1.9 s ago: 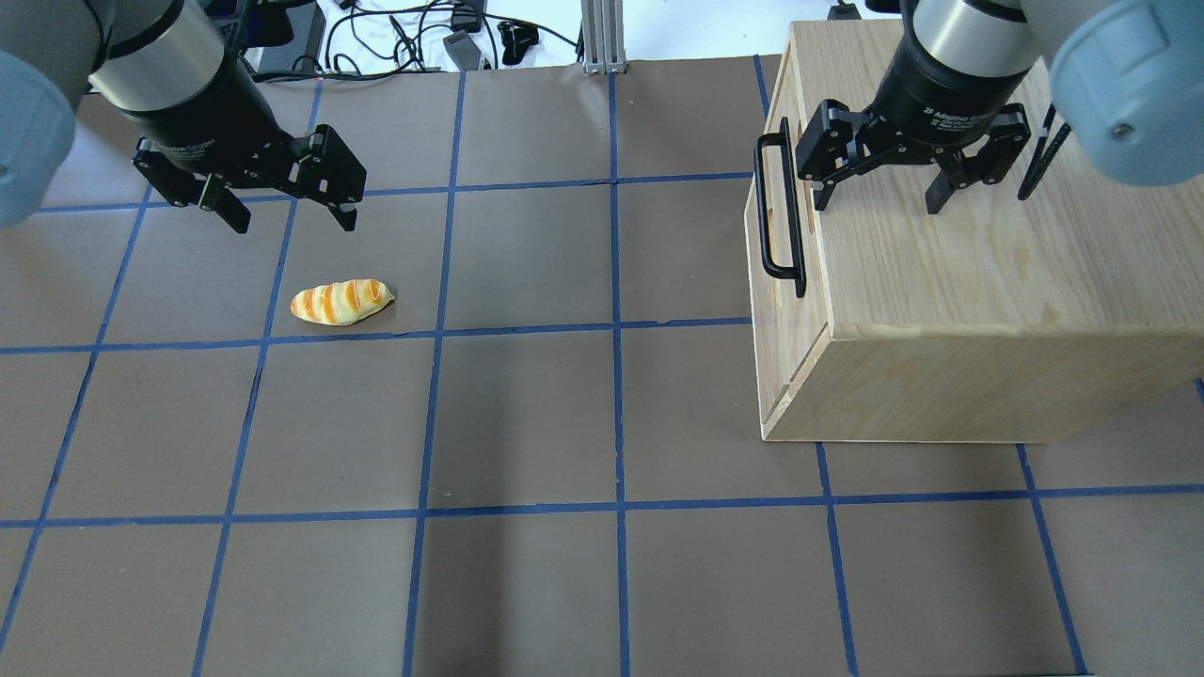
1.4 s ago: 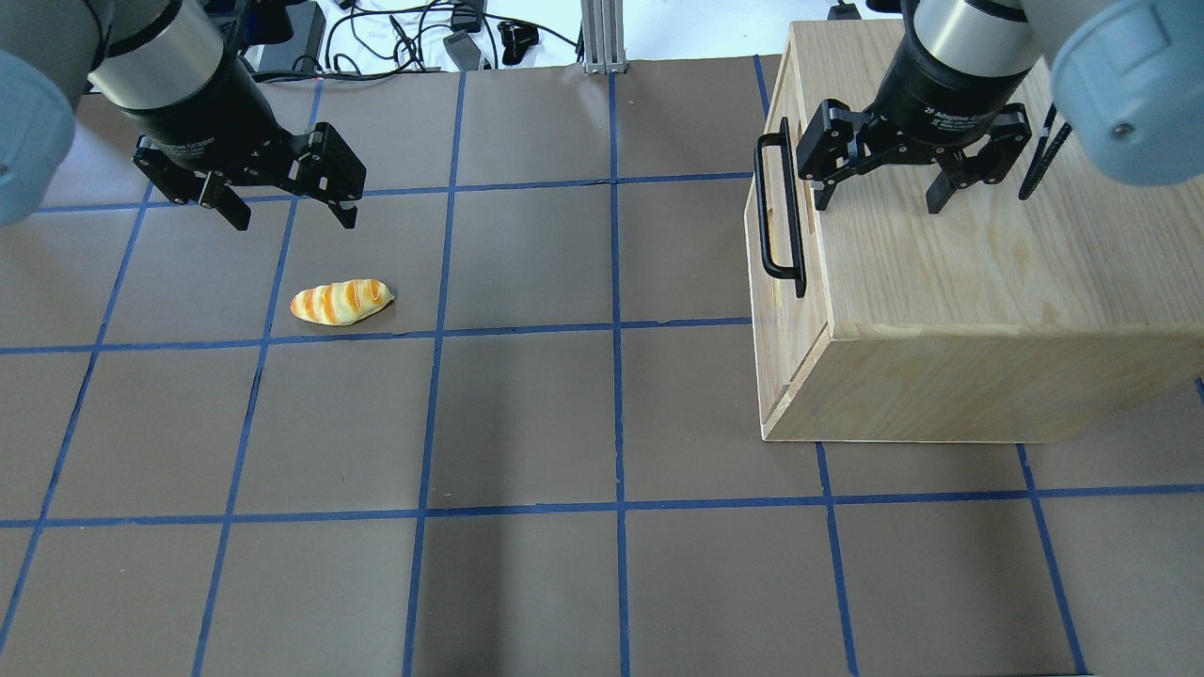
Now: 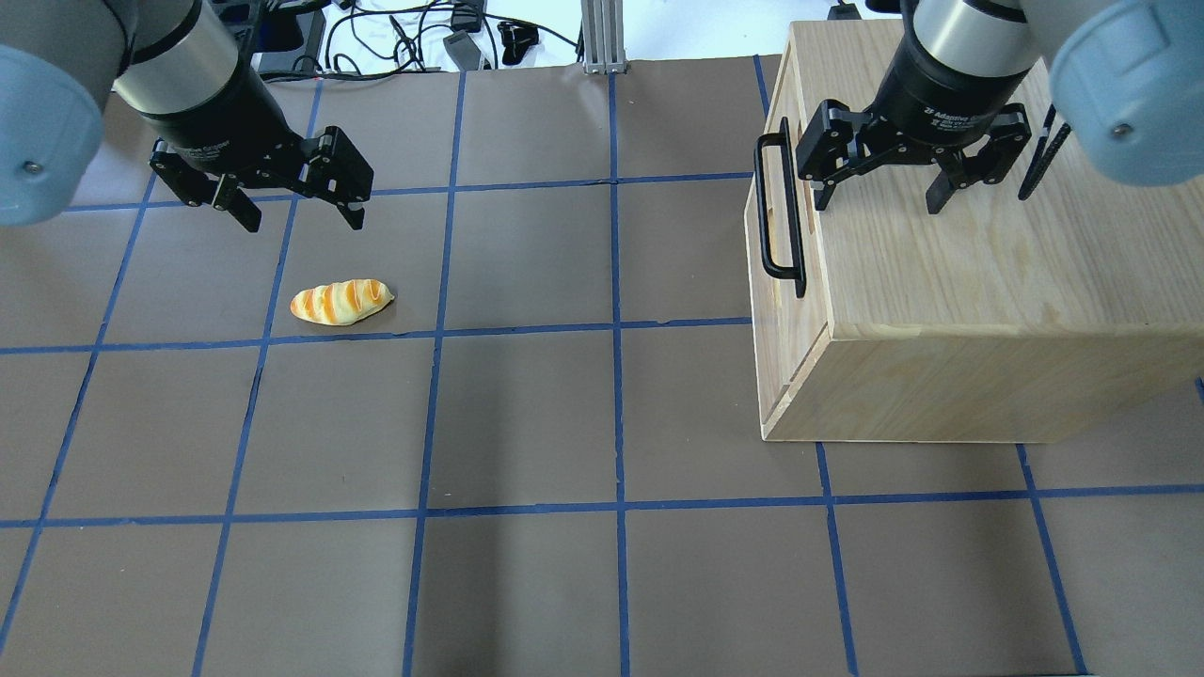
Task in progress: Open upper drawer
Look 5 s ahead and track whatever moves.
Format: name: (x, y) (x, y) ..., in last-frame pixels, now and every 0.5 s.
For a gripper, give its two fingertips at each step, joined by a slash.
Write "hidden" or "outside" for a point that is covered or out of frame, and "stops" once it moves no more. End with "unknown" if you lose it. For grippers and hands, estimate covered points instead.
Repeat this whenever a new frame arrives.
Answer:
robot's left gripper: (259, 223)/(353, 220) (275, 216)/(365, 204) (375, 191)/(460, 176) (497, 194)/(578, 174) (574, 216)/(652, 194) (623, 212)/(701, 184) (666, 221)/(744, 191) (687, 225)/(765, 192) (701, 236)/(779, 201) (701, 241)/(778, 207) (699, 246)/(775, 212)

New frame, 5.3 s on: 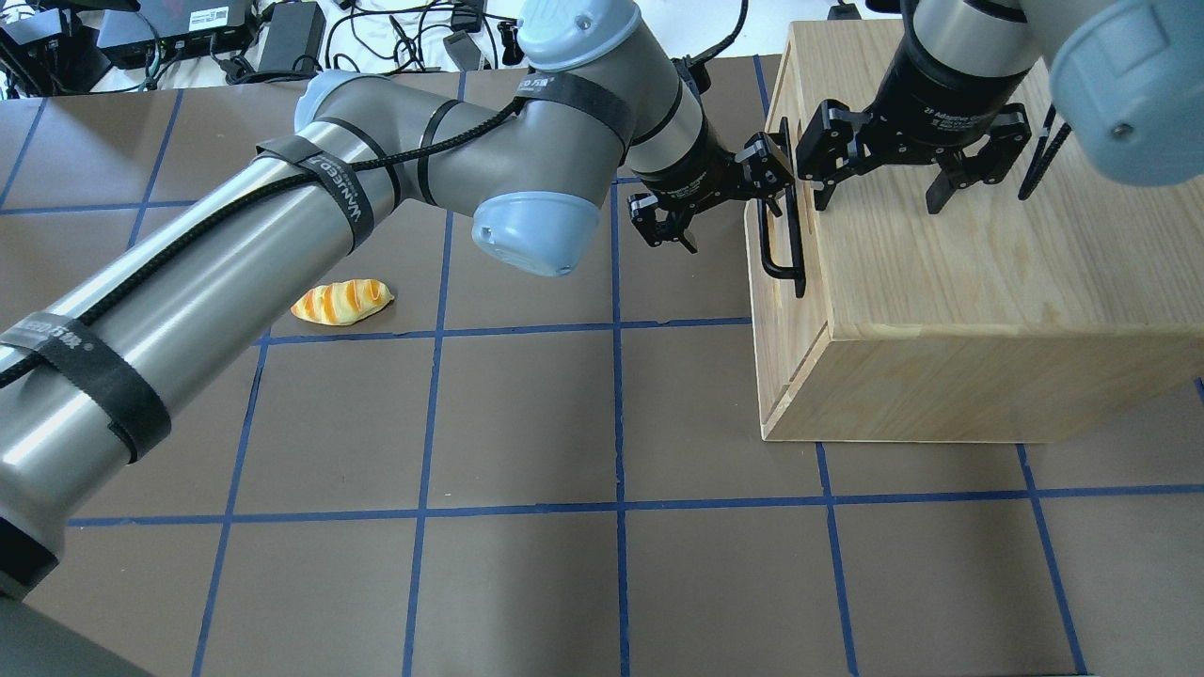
wooden upper drawer with black handle: (956, 213) (945, 213) (942, 213) (935, 213) (924, 213) (911, 213) (889, 214) (863, 214) (838, 214) (820, 215) (804, 216)
robot's left gripper: (697, 245)/(772, 213) (687, 238)/(763, 208) (681, 233)/(758, 204) (675, 229)/(752, 201) (664, 225)/(741, 198) (649, 221)/(727, 196) (628, 214)/(704, 189) (604, 207)/(680, 185) (580, 201)/(656, 180) (558, 195)/(633, 175) (539, 190)/(615, 171)

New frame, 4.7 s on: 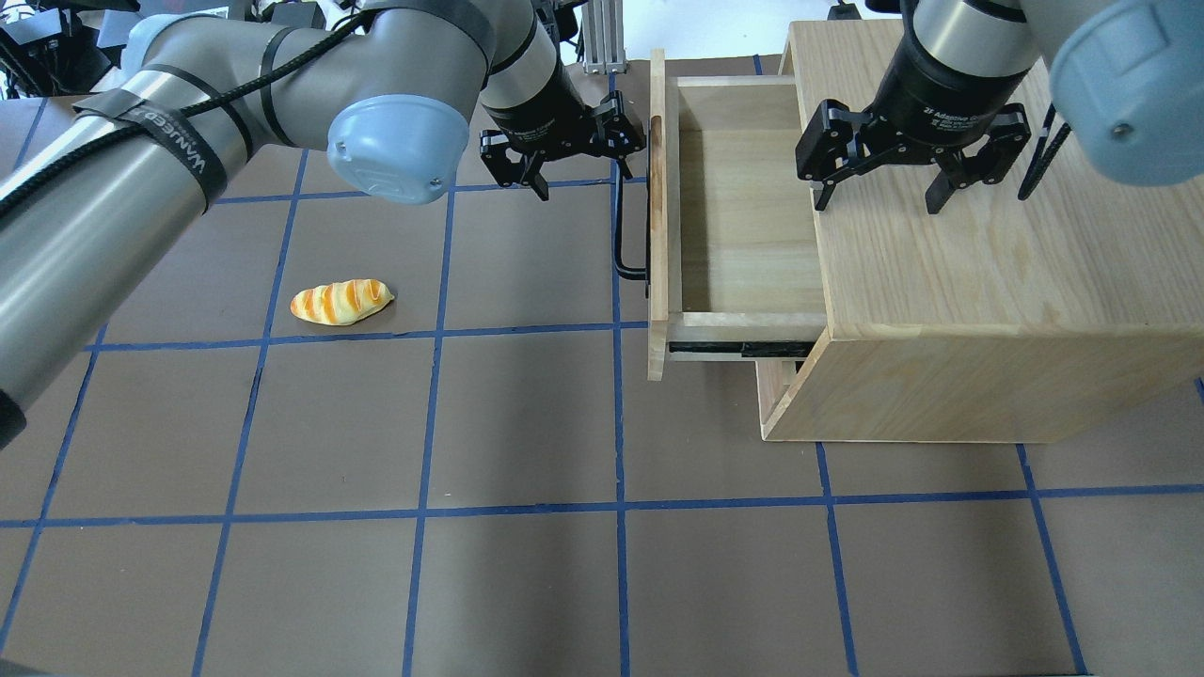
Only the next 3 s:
wooden upper drawer with black handle: (809, 216) (800, 216) (789, 216) stops
robot's left gripper: (545, 192)/(621, 173) (532, 189)/(608, 170) (518, 183)/(594, 165) (502, 180)/(578, 163) (466, 164)/(544, 150) (347, 140)/(434, 133) (271, 159)/(364, 156)

